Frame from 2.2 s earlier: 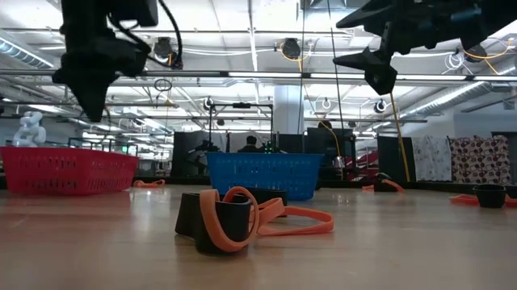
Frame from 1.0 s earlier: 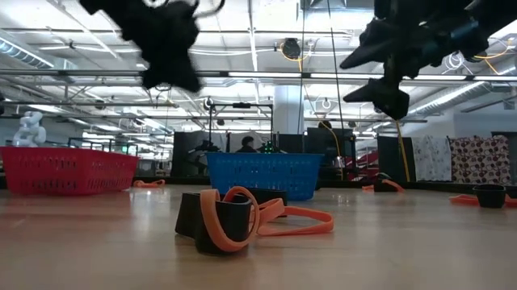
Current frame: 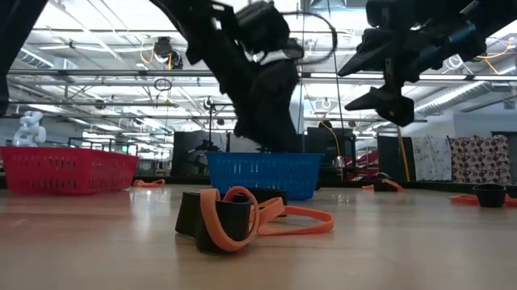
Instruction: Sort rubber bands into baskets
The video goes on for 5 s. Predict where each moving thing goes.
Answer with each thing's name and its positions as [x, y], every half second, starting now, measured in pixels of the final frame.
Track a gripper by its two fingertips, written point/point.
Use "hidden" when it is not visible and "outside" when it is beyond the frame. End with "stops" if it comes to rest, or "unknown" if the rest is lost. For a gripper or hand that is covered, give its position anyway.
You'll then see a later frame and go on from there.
blue rubber band: hidden hidden hidden hidden [255, 110] [142, 99] [81, 135] hidden hidden hidden hidden
robot's left gripper: [286, 157]/[297, 149] [279, 190]/[290, 188] [279, 194]/[282, 193] [294, 171]/[294, 171] [264, 104]/[265, 104] [133, 94]/[133, 94] [86, 147]/[86, 147] [83, 160]/[84, 160] [80, 155]/[86, 155] [123, 123]/[130, 119] [213, 153]/[221, 148]
robot's right gripper: [339, 77]/[345, 108] [337, 91]/[345, 120] [332, 86]/[339, 116] [331, 86]/[339, 116] [331, 77]/[338, 109] [327, 69]/[333, 103] [317, 73]/[326, 103] [303, 84]/[317, 105] [279, 126]/[295, 138] [277, 112]/[290, 123] [307, 108]/[319, 118]

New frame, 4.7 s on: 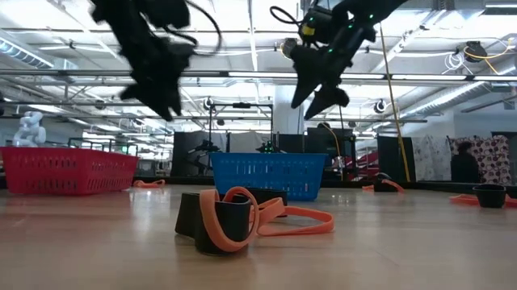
robot's left gripper: [171, 122]/[180, 116] [243, 158]/[251, 154] [259, 180]/[268, 179] [266, 185]/[273, 184] [266, 187]/[272, 187] [264, 181]/[271, 180] [258, 182]/[263, 181] [257, 181]/[266, 181] [262, 186]/[271, 183] stops
robot's right gripper: [293, 107]/[304, 118] [316, 113]/[327, 123] [318, 121]/[330, 131] [308, 117]/[321, 128] stops

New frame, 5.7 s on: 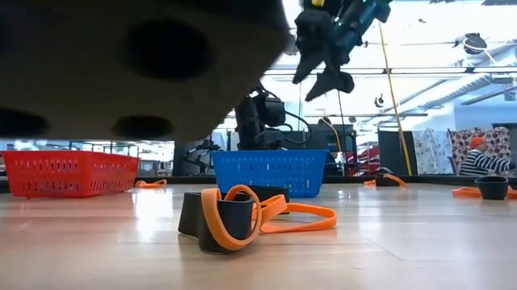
blue rubber band: hidden hidden hidden [234, 101] [169, 68] [84, 95] [87, 127] [89, 147] hidden hidden hidden
robot's left gripper: [256, 185]/[258, 184] [254, 185]/[255, 185] [252, 157]/[252, 157] [238, 95]/[238, 95] [178, 57]/[178, 57] [85, 93]/[85, 93] [88, 140]/[88, 140] [92, 141]/[92, 141] [76, 143]/[75, 143] [114, 108]/[118, 104] [144, 149]/[148, 147]
robot's right gripper: [295, 87]/[306, 104] [302, 37]/[310, 58] [304, 32]/[312, 54] [304, 32]/[311, 54] [293, 46]/[299, 66] [246, 29]/[247, 55] [230, 22]/[235, 57] [316, 56]/[332, 93] [400, 42]/[407, 82] [414, 19]/[407, 61] [401, 13]/[395, 52]

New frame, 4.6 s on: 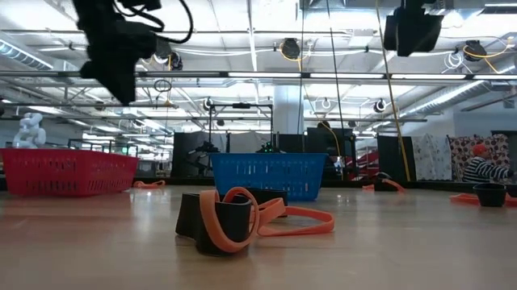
orange rubber band: [149, 184] [149, 184] [149, 184] [154, 181] [159, 177] [165, 173] [206, 152] [247, 130] [273, 124] [274, 143] [279, 169]
robot's left gripper: [126, 105]/[132, 101] [149, 162]/[152, 161] [163, 176]/[164, 178] [159, 187]/[159, 189] [178, 167]/[178, 167] [170, 132]/[170, 132] [209, 106]/[209, 106] [276, 82]/[276, 82] [278, 111]/[278, 111] [273, 135]/[274, 134] [274, 135]/[283, 125]
robot's right gripper: [411, 15]/[404, 56] [394, 15]/[392, 53] [385, 8]/[390, 48] [386, 8]/[390, 48] [390, 7]/[391, 48] [415, 9]/[406, 49] [429, 15]/[411, 48] [364, 49]/[358, 60] [352, 59]/[351, 62] [348, 58]/[348, 58] [367, 61]/[367, 61]

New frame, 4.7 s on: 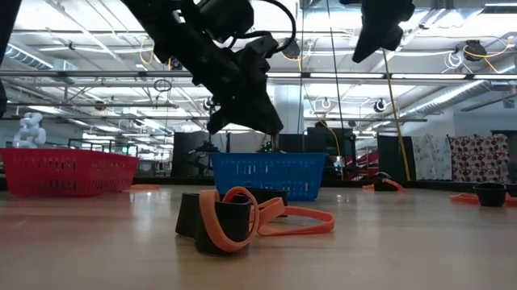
orange rubber band: [275, 150] [281, 181] stops
orange rubber band: [469, 198] [469, 198] [469, 198] [469, 198] [469, 198] [469, 198] [467, 196] [448, 168] [382, 118] [283, 87] [275, 117]
wide black rubber band: [490, 195] [490, 195] [490, 195] [490, 195] [490, 195] [491, 194] [490, 194] [481, 195] [472, 196] stops
robot's left gripper: [276, 133]/[281, 128] [279, 127]/[287, 114] [329, 33]/[335, 17] [395, 80]/[406, 68] [434, 148]/[450, 143] [452, 186]/[471, 185] [451, 202]/[462, 202] [448, 177]/[449, 177] [377, 85]/[377, 85] [283, 76]/[283, 76] [270, 74]/[270, 74]
robot's right gripper: [356, 61]/[356, 62] [391, 61]/[391, 61] [469, 87]/[469, 87] [507, 121]/[507, 121] outside outside outside outside [500, 78]/[500, 78] [410, 50]/[410, 50] [392, 69]/[392, 69]

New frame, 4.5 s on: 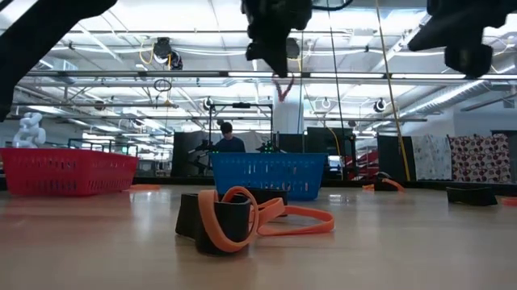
orange rubber band: [283, 87] [275, 117] [267, 148] [262, 166] hidden hidden hidden hidden hidden hidden hidden
orange rubber band: [372, 187] [372, 187] [372, 187] [372, 187] [372, 187] [372, 187] [372, 182] [363, 169] [345, 121] [322, 62] [308, 37]
robot's left gripper: [283, 76]/[283, 76] [270, 74]/[270, 74] [268, 125]/[268, 125] [259, 152]/[261, 151] [257, 152]/[263, 149] [273, 101]/[281, 90] [277, 98]/[287, 86] [272, 89]/[281, 69] [287, 75]/[293, 58] [301, 40]/[298, 41] [304, 27]/[297, 29]
robot's right gripper: [410, 50]/[410, 50] [392, 69]/[392, 69] [376, 93]/[377, 93] [370, 141]/[370, 141] [371, 159]/[375, 160] [364, 179]/[371, 178] [371, 191]/[374, 190] [359, 166]/[359, 166] [337, 108]/[337, 108] [315, 48]/[315, 48] [296, 18]/[296, 18]

